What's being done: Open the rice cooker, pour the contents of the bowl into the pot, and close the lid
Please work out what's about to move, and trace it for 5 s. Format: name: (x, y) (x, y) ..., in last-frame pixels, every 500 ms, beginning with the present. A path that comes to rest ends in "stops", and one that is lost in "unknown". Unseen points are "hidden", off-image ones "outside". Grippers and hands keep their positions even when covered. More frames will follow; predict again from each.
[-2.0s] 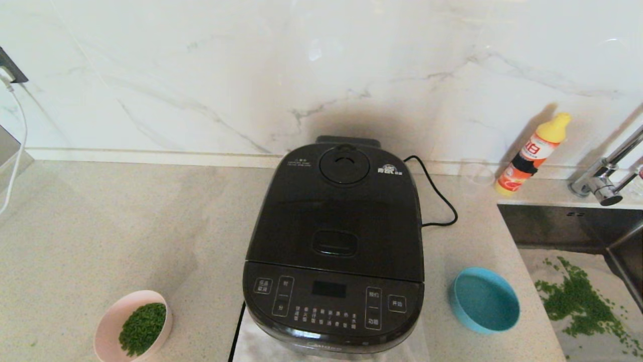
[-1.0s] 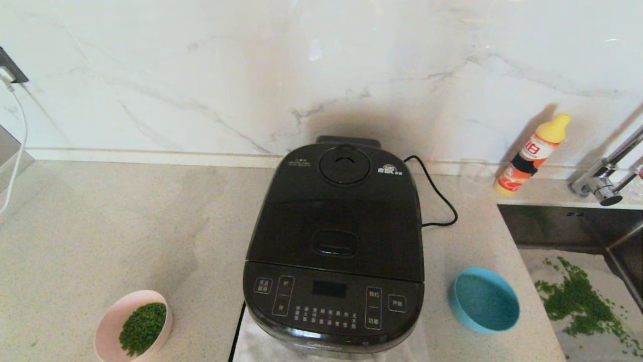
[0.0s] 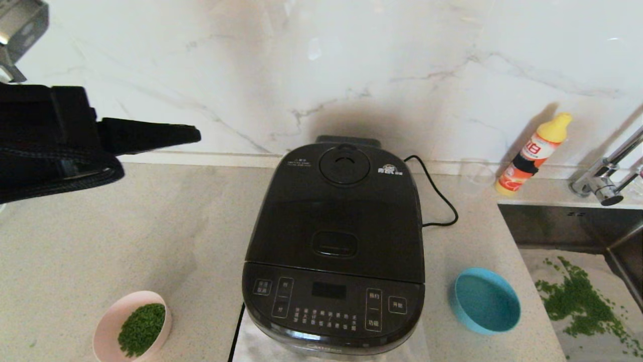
black rice cooker lid: (338, 211) (338, 211) (338, 211) (338, 211) (338, 211) (339, 208) (344, 171) (350, 100) stops
robot's left gripper: (181, 135) (257, 170) (302, 214) (323, 243) (328, 241) (324, 231) (308, 153) outside (92, 105) (191, 272) (292, 201)

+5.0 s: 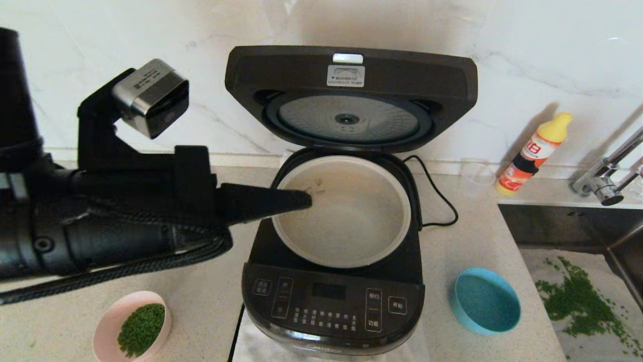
black rice cooker lid: (351, 96) (351, 95) (351, 92) (353, 84) (354, 77) stops
robot's left gripper: (292, 201) (314, 152) (327, 130) (335, 117) (339, 105) (341, 102) (304, 135) (140, 173) (47, 233) (60, 290) (85, 294)

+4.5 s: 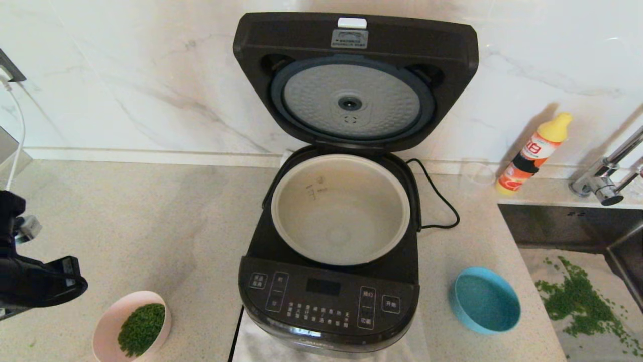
pink bowl of green grains: (133, 328) (133, 328) (133, 328) (133, 328) (133, 328) (133, 328) (133, 328) (133, 328) (138, 326) (147, 312) (152, 271)
robot's left gripper: (62, 291) (86, 294) (98, 293) (113, 292) (108, 276) (84, 293) (96, 316) (105, 323) (108, 325) (116, 322) (118, 289)

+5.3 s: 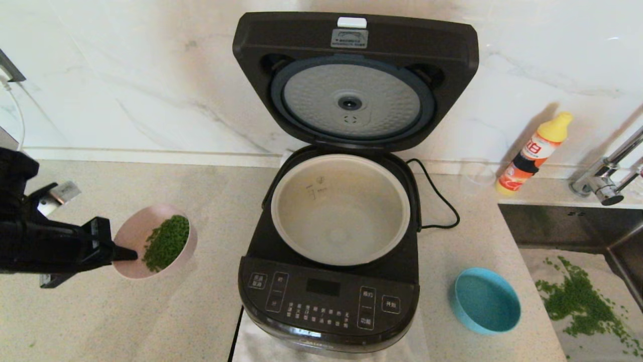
pink bowl of green grains: (154, 242) (187, 218) (220, 194) (253, 171) (282, 165) (300, 163) (304, 169) (309, 174) (308, 180) (302, 183) (299, 182)
robot's left gripper: (123, 255) (143, 209) (180, 185) (224, 180) (255, 170) (277, 168) (288, 173) (280, 172) (277, 173) (274, 172) (271, 166)

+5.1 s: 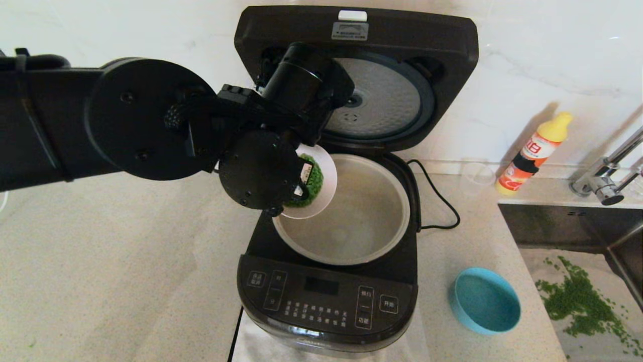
pink bowl of green grains: (299, 181) (297, 183) (299, 188) (302, 194) (303, 195) (310, 208) hidden hidden hidden hidden hidden
robot's left gripper: (273, 166) (273, 166) (278, 169) (280, 174) (280, 161) (276, 162) (287, 177) (285, 179) (274, 166) (292, 176) (303, 193)

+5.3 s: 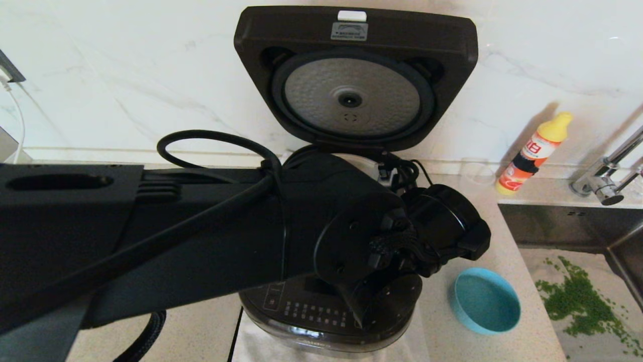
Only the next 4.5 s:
robot's left gripper: (306, 197) (297, 185) (292, 177) (289, 172) (280, 155) (272, 149) (278, 155) (296, 174) (313, 175) (294, 163)

